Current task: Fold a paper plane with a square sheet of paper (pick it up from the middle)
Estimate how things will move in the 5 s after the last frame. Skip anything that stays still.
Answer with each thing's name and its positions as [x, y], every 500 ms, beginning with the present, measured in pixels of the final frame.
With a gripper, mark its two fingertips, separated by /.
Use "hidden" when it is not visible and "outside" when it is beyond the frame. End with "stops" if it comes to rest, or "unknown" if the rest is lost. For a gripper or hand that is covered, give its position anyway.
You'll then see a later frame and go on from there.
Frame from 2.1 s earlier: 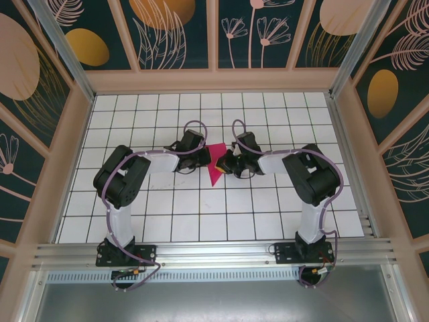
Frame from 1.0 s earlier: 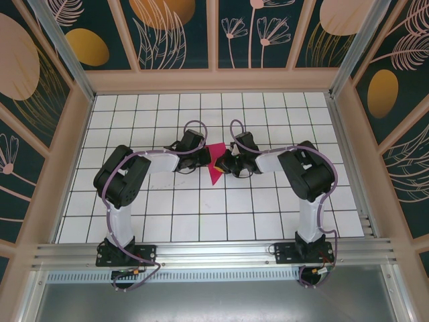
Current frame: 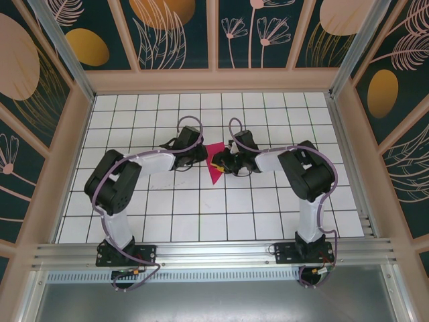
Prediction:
robot's left gripper: [201, 154]/[204, 153] [202, 156]/[204, 155] [210, 161]/[210, 161] stops
robot's right gripper: [212, 163]/[215, 166] [212, 163]/[215, 166] [214, 166]/[215, 166] [214, 166]/[215, 166] [219, 166]/[219, 166] [220, 170]/[220, 171] [222, 162]/[223, 162] [224, 162]/[225, 162] [227, 157]/[227, 157] [233, 151]/[234, 151] [218, 173]/[218, 173]

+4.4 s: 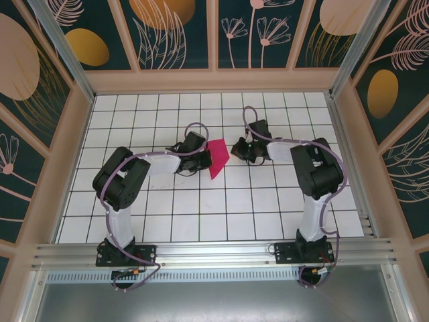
robot's right gripper: [232, 153]/[232, 153] [220, 172]/[220, 173] [215, 174]/[216, 175] [215, 177]/[215, 177] [214, 175]/[215, 176] [214, 177]/[214, 177] [212, 177]/[213, 177] [211, 178]/[211, 178] [220, 163]/[220, 163] [220, 167]/[220, 167] [220, 167]/[220, 167]

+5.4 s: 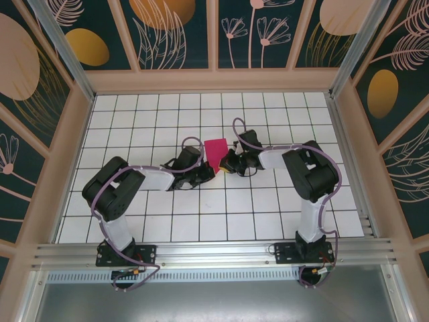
robot's right gripper: [220, 167]/[220, 167] [220, 167]/[220, 167] [214, 169]/[214, 169] [225, 160]/[225, 161] [228, 148]/[229, 148] [216, 166]/[217, 166] [217, 166]/[217, 166] [217, 166]/[217, 167] [217, 166]/[217, 167] [218, 169]/[218, 169] [229, 166]/[233, 169]

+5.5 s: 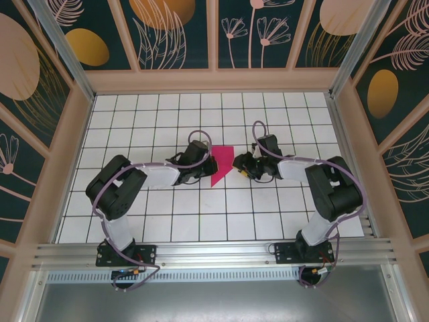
robot's left gripper: [215, 167]/[215, 167] [211, 168]/[211, 168] [211, 168]/[211, 168] [210, 168]/[210, 168] [203, 159]/[210, 158] [201, 163]/[213, 166] [211, 164]/[221, 170] [213, 169]/[218, 173] [216, 171]/[217, 172] [218, 171]/[218, 171] [218, 175]/[218, 175]
robot's right gripper: [233, 165]/[239, 170] [232, 166]/[237, 171] [228, 166]/[232, 169] [227, 165]/[228, 166] [230, 159]/[230, 159] [221, 160]/[221, 160] [224, 161]/[225, 161] [223, 162]/[224, 163] [229, 153]/[236, 159] [228, 162]/[235, 165] [225, 164]/[232, 167]

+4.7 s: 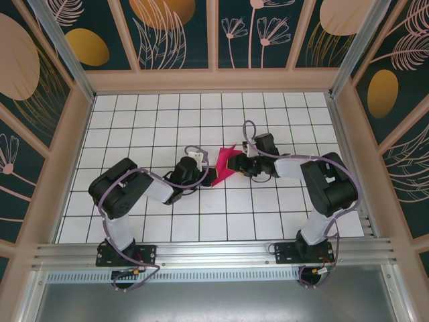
robot's left gripper: [217, 172]/[217, 172] [218, 175]/[218, 175] [218, 173]/[220, 173] [222, 171]/[224, 171] [219, 171]/[223, 172] [216, 167]/[219, 167] [220, 171]/[221, 170] [219, 172]/[220, 172] [218, 173]/[219, 173] [218, 164]/[218, 163] [220, 168]/[221, 168]

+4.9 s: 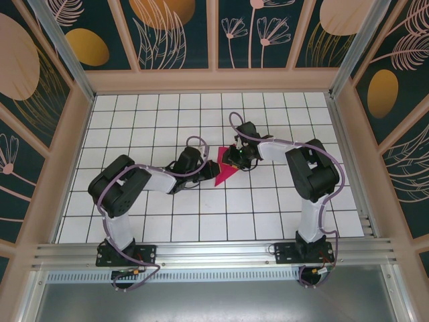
robot's right gripper: [225, 164]/[231, 166] [225, 164]/[231, 167] [224, 164]/[231, 167] [224, 164]/[231, 167] [224, 161]/[231, 163] [225, 163]/[225, 163] [227, 166]/[227, 166] [225, 161]/[225, 161] [224, 163]/[224, 163] [234, 143]/[234, 143] [223, 155]/[224, 156]

